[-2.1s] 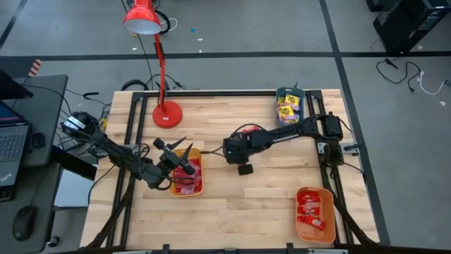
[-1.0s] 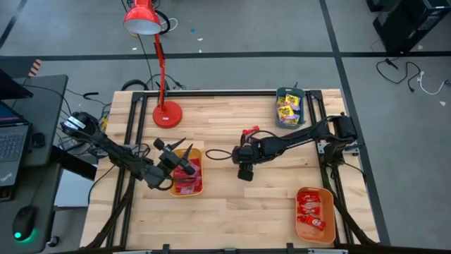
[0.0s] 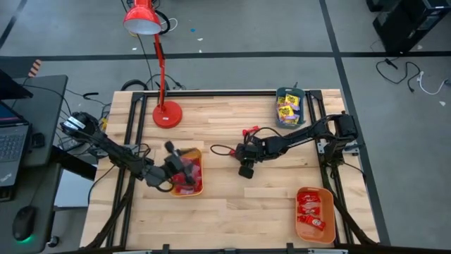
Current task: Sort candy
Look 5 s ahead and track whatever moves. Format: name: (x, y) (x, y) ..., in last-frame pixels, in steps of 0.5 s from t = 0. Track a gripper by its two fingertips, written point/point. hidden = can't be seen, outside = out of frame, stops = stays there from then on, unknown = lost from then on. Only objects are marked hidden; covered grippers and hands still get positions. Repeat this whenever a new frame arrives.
red wrapped candy bar: (238, 153) (232, 151) (227, 152) (225, 156) (225, 158) (225, 157) (225, 158) (227, 159) (253, 158) (288, 176) (305, 198)
robot's left gripper: (196, 147)/(200, 154) (206, 157)/(208, 165) (211, 156)/(213, 164) (216, 158)/(217, 167) (218, 157)/(219, 165) (219, 157)/(220, 164) (219, 159)/(219, 160) stops
robot's right gripper: (241, 162)/(243, 157) (239, 160)/(240, 157) (229, 160)/(229, 157) (228, 162)/(229, 159) (228, 162)/(229, 160) (229, 162)/(229, 160) (229, 162)/(229, 160) (232, 163)/(232, 160) (258, 162)/(258, 159) (297, 181)/(296, 178) (314, 202)/(313, 199)

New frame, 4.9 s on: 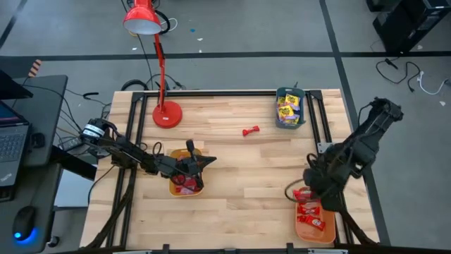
red wrapped candy bar: (302, 195) (317, 211) (320, 219) (321, 224) (318, 220) (315, 211) (314, 208) stops
robot's left gripper: (216, 158)/(216, 158) (216, 157)/(216, 157) (217, 159)/(217, 159) (217, 159)/(217, 159) (217, 159)/(217, 159) (217, 159)/(217, 159) (217, 160)/(217, 160) (216, 166)/(216, 166) (209, 161)/(209, 161) (201, 147)/(201, 147) (197, 147)/(197, 147)
robot's right gripper: (312, 199)/(311, 196) (322, 215)/(321, 212) (320, 209)/(319, 206) (318, 208)/(318, 205) (318, 207)/(318, 202) (326, 207)/(326, 200) (298, 195)/(300, 188) (272, 160)/(274, 153) (249, 147)/(249, 140) (247, 125)/(247, 119) (248, 128)/(248, 122)

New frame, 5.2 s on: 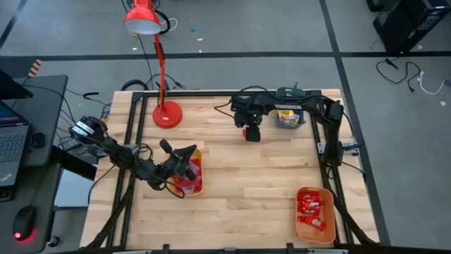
small red wrapped candy: (251, 131) (251, 131) (251, 131) (251, 132) (252, 131) hidden hidden hidden hidden (306, 195) (306, 194)
robot's left gripper: (196, 146)/(196, 146) (196, 145)/(196, 145) (196, 146)/(196, 146) (196, 146)/(196, 146) (196, 146)/(196, 146) (198, 148)/(198, 148) (204, 160)/(205, 160) (207, 171)/(207, 171) stops
robot's right gripper: (250, 133)/(250, 126) (249, 136)/(250, 128) (249, 136)/(249, 130) (249, 134)/(249, 132) (250, 134)/(250, 133) (252, 130)/(252, 129) (264, 143)/(264, 142) (283, 168)/(283, 167) (301, 192)/(301, 190) (315, 200)/(315, 199) (317, 201)/(317, 200)

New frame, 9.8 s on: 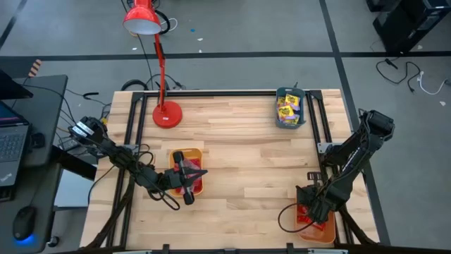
yellow tray of pink candies: (186, 172) (186, 172) (186, 172) (186, 172) (186, 172) (186, 172) (186, 172) (186, 172) (186, 172) (188, 170) (192, 164)
robot's left gripper: (207, 171)/(207, 171) (207, 171)/(207, 171) (211, 173)/(211, 173) (215, 175)/(215, 176) (180, 190)/(180, 190) (161, 172)/(161, 172) (162, 176)/(162, 176) (170, 208)/(170, 208) (169, 201)/(169, 201) (172, 192)/(172, 192) (174, 183)/(174, 183)
robot's right gripper: (310, 199)/(310, 196) (312, 201)/(312, 196) (300, 194)/(301, 189) (263, 172)/(264, 169) (244, 155)/(244, 155) (243, 135)/(243, 135) (240, 133)/(240, 133) (239, 127)/(239, 127) stops

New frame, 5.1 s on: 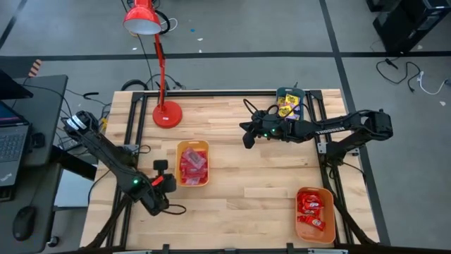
orange tray of red candies: (315, 215) (315, 215) (315, 215) (315, 215) (315, 215) (315, 215) (315, 215) (316, 210) (314, 202) (312, 193) (307, 183)
robot's left gripper: (175, 181)/(175, 181) (177, 178)/(177, 178) (170, 178)/(170, 178) (176, 178)/(176, 178) (181, 171)/(181, 171) stops
robot's right gripper: (240, 125)/(240, 125) (240, 125)/(240, 125) (258, 146)/(258, 146) (299, 185)/(299, 185) (315, 195)/(315, 195) (319, 204)/(319, 204) (319, 196)/(319, 196) (316, 188)/(316, 188) (310, 178)/(310, 178) (306, 172)/(306, 172) (297, 162)/(297, 162)

